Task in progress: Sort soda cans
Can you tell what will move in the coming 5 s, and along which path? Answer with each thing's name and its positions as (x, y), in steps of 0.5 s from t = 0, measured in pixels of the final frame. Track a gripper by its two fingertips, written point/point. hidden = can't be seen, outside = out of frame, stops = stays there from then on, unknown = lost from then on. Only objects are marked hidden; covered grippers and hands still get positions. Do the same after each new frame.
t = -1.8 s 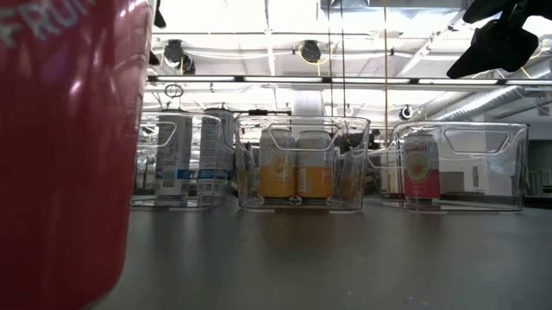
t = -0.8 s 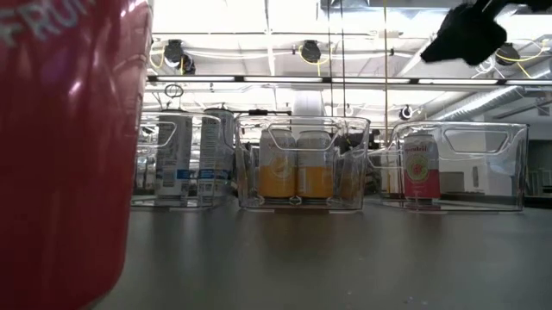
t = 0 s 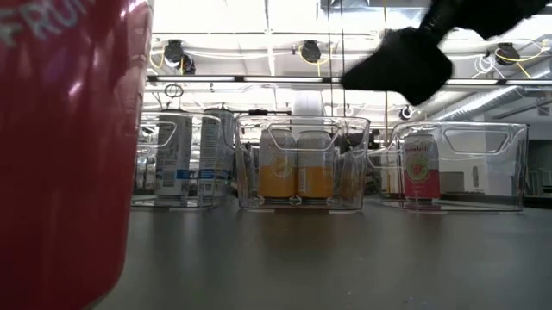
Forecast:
pink grapefruit soda can: (66, 142) (66, 142) (66, 142) (66, 143) (70, 144) (86, 111) (111, 56) (275, 40) (360, 65) (397, 95) (401, 121)
robot's left gripper: (128, 34)/outside (122, 34)/outside (121, 35)/outside (113, 29)/outside (111, 29)/outside (110, 29)/outside (116, 29)/outside (135, 19)/outside (141, 22)/outside (169, 38)/(152, 4) (177, 45)/(167, 15)
robot's right gripper: outside/(354, 79) outside/(229, 98) outside/(164, 9) outside/(132, 23) outside/(114, 37) outside/(99, 11) outside outside/(298, 11) (344, 50)/(376, 64) (373, 76)/(405, 79) (381, 112)/(410, 120)

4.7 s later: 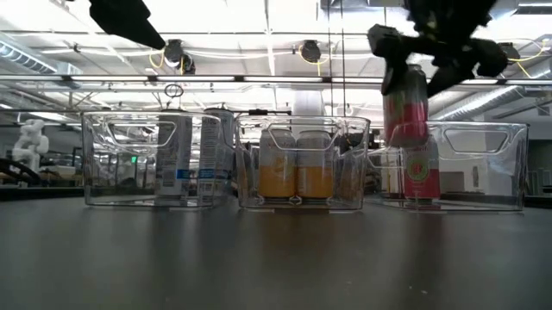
pink grapefruit soda can: (405, 106) (398, 131) (390, 155) (387, 166) stops
robot's right gripper: (386, 91)/(418, 96) (376, 124)/(404, 129) (365, 141)/(391, 145) (362, 154)/(388, 156) (360, 152)/(391, 154) (360, 152)/(391, 154) (360, 153)/(391, 154) (360, 151)/(391, 152) (360, 152)/(391, 152) (361, 152)/(391, 152) (360, 135)/(390, 137)

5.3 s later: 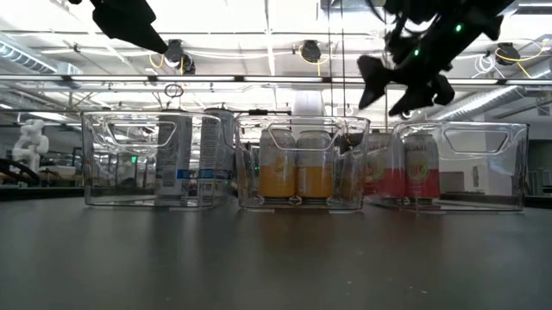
robot's left gripper: (176, 46)/(167, 13) (175, 47)/(159, 20) (173, 47)/(154, 17) (178, 39)/(161, 4) (183, 31)/(170, 2) (182, 27)/(173, 8) (187, 31)/(178, 17) (198, 70)/(189, 55) (180, 65)/(173, 51) (167, 67)/(159, 52) (159, 100)/(154, 89)
robot's right gripper: (361, 112)/(390, 118) (354, 46)/(369, 71) outside/(376, 41) outside/(375, 37) (373, 7)/(371, 51) (370, 23)/(371, 43) (377, 36)/(375, 52) (398, 62)/(391, 73) (406, 66)/(399, 76) (420, 80)/(414, 89) (427, 74)/(420, 84)

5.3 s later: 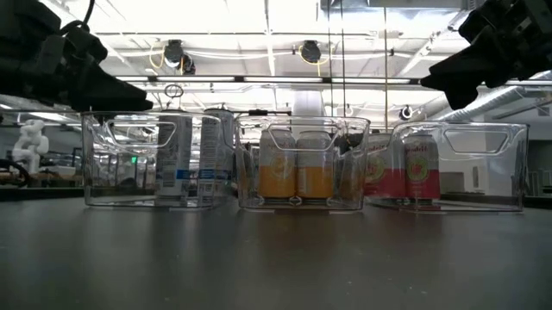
robot's right gripper: (428, 72)/(421, 83) (428, 72)/(420, 82) (426, 74)/(418, 84) (430, 92)/(422, 102) (436, 114)/(428, 122) (436, 114)/(428, 122) (436, 114)/(428, 122) (438, 84)/(429, 94) (440, 72)/(431, 83) stops

